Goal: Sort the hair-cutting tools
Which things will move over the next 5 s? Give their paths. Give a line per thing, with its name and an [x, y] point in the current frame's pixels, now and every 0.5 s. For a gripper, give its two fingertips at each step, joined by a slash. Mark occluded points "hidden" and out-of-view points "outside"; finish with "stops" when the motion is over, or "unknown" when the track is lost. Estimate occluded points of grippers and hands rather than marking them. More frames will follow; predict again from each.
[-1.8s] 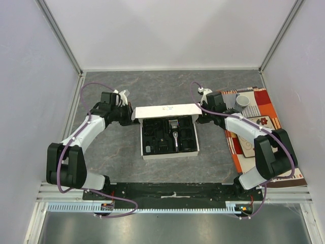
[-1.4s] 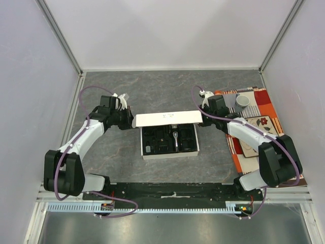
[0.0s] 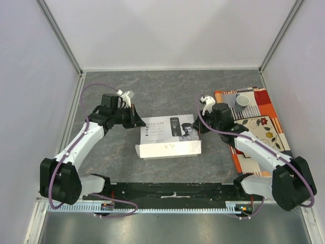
white hair clipper box: [169, 137] [169, 141] [169, 141] [169, 141] [169, 141] [169, 140] [166, 133] [165, 134] [165, 134] [165, 133] [166, 129]
robot's left gripper: [145, 125]/[145, 125] [149, 146]/[149, 146] [146, 144]/[146, 144] [136, 147]/[136, 147] [140, 159]/[140, 159] [145, 166]/[145, 166] [151, 151]/[151, 151] [140, 136]/[140, 136] [129, 133]/[129, 133] [138, 125]/[138, 125] [141, 123]/[141, 123]
robot's right gripper: [191, 126]/[191, 126] [193, 137]/[193, 137] [198, 138]/[198, 138] [208, 145]/[208, 145] [206, 159]/[206, 159] [198, 163]/[198, 163] [194, 152]/[194, 152] [198, 141]/[198, 141] [200, 139]/[200, 139] [196, 133]/[196, 133] [192, 123]/[192, 123]

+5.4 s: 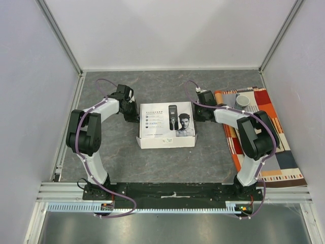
robot's left gripper: [141, 122]/[141, 122] [134, 118]/[139, 116] [126, 128]/[138, 125] [123, 133]/[139, 129] [124, 138]/[139, 134] [124, 141]/[139, 137] [124, 142]/[140, 139] [125, 143]/[141, 140] [125, 143]/[140, 140] [122, 143]/[139, 141] [121, 142]/[138, 142]
robot's right gripper: [193, 119]/[194, 119] [194, 113]/[205, 114] [197, 119]/[210, 120] [198, 124]/[214, 125] [197, 130]/[213, 130] [197, 133]/[213, 134] [196, 135]/[212, 135] [196, 140]/[212, 140] stops

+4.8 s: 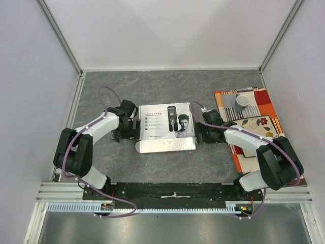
white hair clipper box: [166, 128] [167, 128] [167, 129] [167, 130] [167, 131] [167, 133] [169, 134] stops
robot's left gripper: [120, 142]/[137, 142] [123, 143]/[139, 143] [127, 149]/[143, 148] [122, 140]/[139, 139] [121, 143]/[138, 144] [123, 146]/[140, 147] [126, 149]/[143, 149] [128, 147]/[144, 147] [124, 140]/[140, 141] [125, 147]/[141, 148] [126, 149]/[143, 149]
robot's right gripper: [195, 142]/[211, 142] [196, 142]/[212, 142] [199, 142]/[215, 142] [196, 142]/[212, 142] [196, 142]/[212, 142] [197, 144]/[213, 143] [199, 147]/[215, 146] [201, 141]/[218, 139] [200, 135]/[217, 134] stops

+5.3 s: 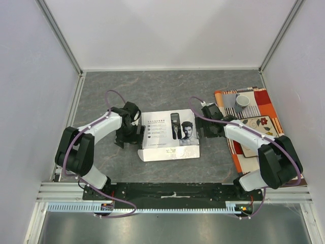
white hair clipper box: [170, 135] [169, 130] [168, 124] [168, 119] stops
robot's left gripper: [124, 148]/[141, 149] [125, 138]/[141, 139] [127, 128]/[143, 128] [125, 123]/[141, 123] [126, 125]/[142, 125] [119, 120]/[136, 119] [121, 123]/[137, 122] [122, 128]/[138, 127] [123, 130]/[139, 128] [124, 132]/[140, 131] [126, 135]/[141, 133]
robot's right gripper: [199, 136]/[215, 135] [198, 136]/[214, 135] [196, 121]/[211, 121] [195, 118]/[211, 117] [195, 120]/[211, 119] [199, 120]/[215, 120] [198, 122]/[214, 121] [196, 122]/[212, 122] [195, 124]/[211, 124] [197, 131]/[212, 130] [195, 133]/[211, 132]

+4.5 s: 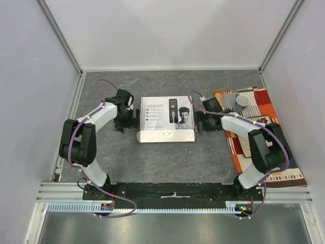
robot's left gripper: [124, 132]/[140, 131] [126, 135]/[141, 133] [126, 137]/[141, 134] [127, 137]/[142, 135] [127, 137]/[142, 135] [127, 138]/[142, 136] [129, 143]/[143, 138] [133, 143]/[145, 136] [143, 137]/[146, 135] [143, 136]/[147, 134] [145, 134]/[147, 131]

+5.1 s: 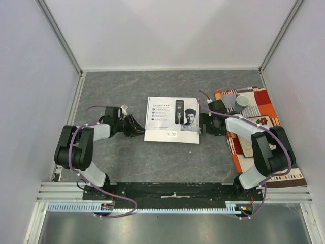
white hair clipper box: [172, 120] [171, 118] [168, 115] [168, 116] [168, 116] [168, 116] [167, 116] [165, 115] stops
robot's left gripper: [146, 133]/[147, 131] [146, 131]/[147, 130] [152, 132]/[152, 132] [151, 137]/[151, 137] [139, 139]/[139, 139] [130, 131]/[130, 131] [131, 109]/[131, 109] [141, 113]/[141, 113] [139, 117]/[139, 117] [134, 110]/[134, 110] [144, 117]/[144, 117]
robot's right gripper: [198, 134]/[214, 135] [198, 134]/[214, 135] [191, 136]/[207, 136] [193, 136]/[209, 136] [195, 130]/[211, 129] [197, 127]/[214, 126] [200, 117]/[217, 119] [192, 116]/[207, 117] [189, 107]/[204, 107] [191, 102]/[207, 101] [184, 112]/[200, 109]

